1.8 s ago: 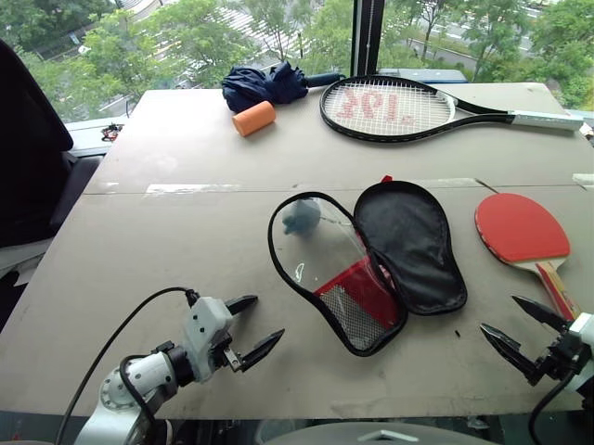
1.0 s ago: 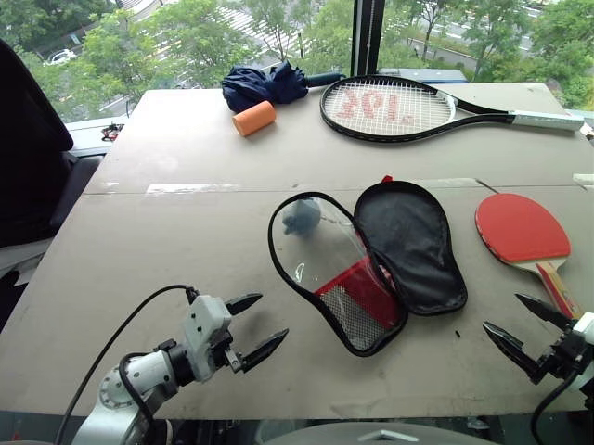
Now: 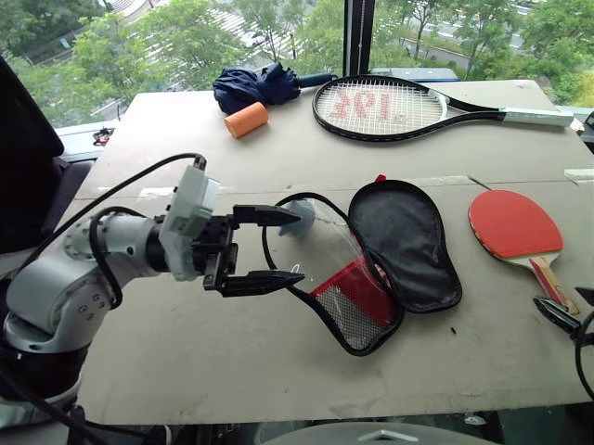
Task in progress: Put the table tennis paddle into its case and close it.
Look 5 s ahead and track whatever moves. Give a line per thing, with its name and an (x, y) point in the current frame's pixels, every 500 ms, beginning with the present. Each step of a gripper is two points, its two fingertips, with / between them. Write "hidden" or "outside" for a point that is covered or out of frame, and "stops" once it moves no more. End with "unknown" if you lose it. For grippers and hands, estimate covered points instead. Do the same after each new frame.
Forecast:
red table tennis paddle: (520, 235) (500, 232) (489, 231) (487, 231) (508, 221) (457, 222) (407, 223) (396, 226) (398, 227) (403, 227) (409, 226)
red and black paddle case: (360, 263) (360, 263) (360, 263) (360, 263) (360, 263) (357, 262) (354, 262) (354, 261) (356, 261) (366, 257) (381, 250)
grey-blue plush keychain: (295, 218) (295, 218) (295, 218) (295, 218) (295, 218) (293, 218) (291, 219) (291, 219) (293, 218) (300, 215) (311, 210)
left gripper: (302, 218)/(305, 276) (296, 210)/(302, 264) (291, 204)/(299, 256) (292, 212)/(299, 268) (291, 211)/(297, 268) (281, 206)/(288, 260) (271, 200)/(279, 251) (267, 218)/(276, 267) (257, 254)/(270, 296) (285, 251)/(300, 291) (342, 221)/(354, 263)
right gripper: (533, 299)/(575, 287) (508, 272)/(528, 265) (474, 255)/(482, 251) (506, 286)/(538, 279) (521, 278)/(538, 273) (472, 271)/(488, 265) (423, 264)/(438, 258) (419, 264)/(448, 249) (454, 288)/(484, 255) (483, 300)/(505, 254) (498, 293)/(517, 237)

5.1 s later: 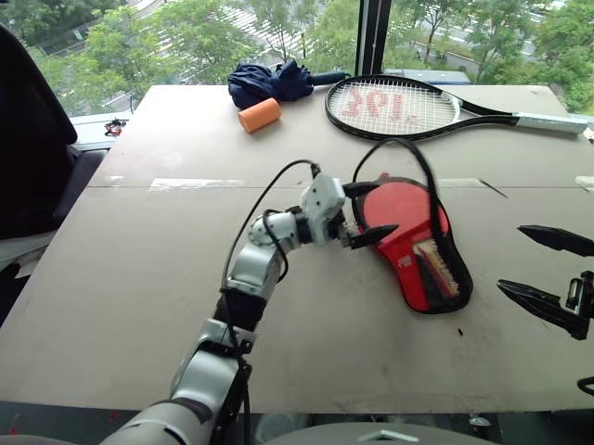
red table tennis paddle: (409, 226) (405, 226) (404, 226) (404, 226) (402, 228) (392, 236) (385, 241) (379, 244) stops
red and black paddle case: (413, 233) (408, 238) (407, 239) (407, 239) (404, 241) (395, 251) (387, 256) (380, 260) stops
left gripper: (381, 184)/(399, 225) (369, 170)/(389, 209) (314, 191)/(332, 233) (275, 207)/(293, 253) (281, 198)/(300, 246) (284, 196)/(302, 245) (286, 196)/(302, 246) (289, 197)/(303, 248) (307, 199)/(327, 240) (276, 193)/(299, 225) (294, 190)/(314, 217)
right gripper: (497, 283)/(517, 228) (489, 276)/(514, 224) (447, 258)/(470, 214) (431, 241)/(455, 214) (433, 253)/(440, 246) (425, 268)/(428, 265) (416, 276)/(419, 273) (407, 283)/(409, 279) (421, 272)/(434, 253) (381, 276)/(396, 253) (368, 276)/(382, 253)

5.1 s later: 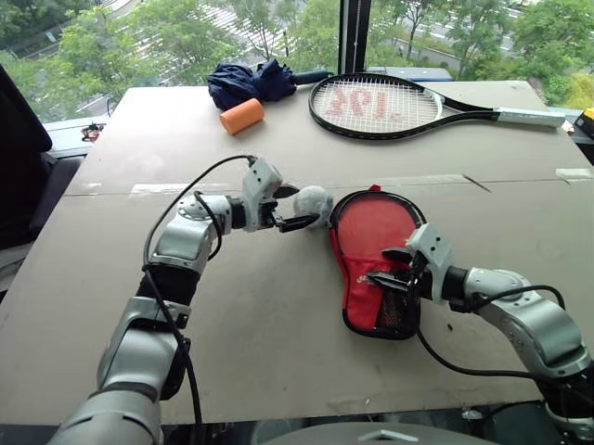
grey-blue plush keychain: (313, 206) (330, 190) (347, 169) (383, 154) (428, 172) (409, 169) (391, 165) (373, 162) (371, 163) (364, 165) (357, 170)
left gripper: (301, 190)/(320, 216) (323, 177)/(340, 200) (345, 158)/(359, 175) (384, 145)/(395, 158) (422, 163)/(432, 179) (407, 178)/(418, 196) (391, 193)/(403, 214) (376, 215)/(388, 238) (374, 220)/(388, 242) stops
right gripper: (367, 275)/(381, 252) (365, 275)/(380, 252) (363, 275)/(379, 251) (363, 276)/(379, 251) (363, 276)/(381, 252) (367, 282)/(384, 258) (371, 288)/(388, 264) (394, 302)/(406, 275) (381, 186)/(405, 164) (360, 162)/(373, 149) (352, 167)/(360, 158)

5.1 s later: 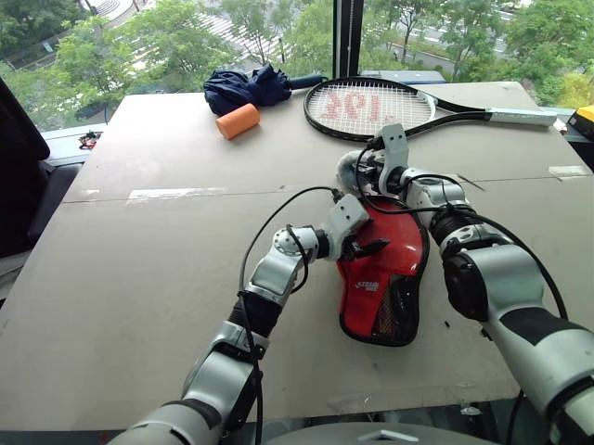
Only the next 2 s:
red table tennis paddle: (381, 250) (389, 245) (396, 245) (398, 247) (400, 250)
red and black paddle case: (381, 267) (387, 261) (394, 261) (396, 264) (399, 266)
grey-blue plush keychain: (355, 171) (431, 161) (473, 186) (475, 259) (468, 338)
right gripper: (351, 168)/(357, 160) (422, 166)/(429, 157) (467, 195)/(471, 184) (470, 266)/(476, 256) (462, 343)/(471, 333)

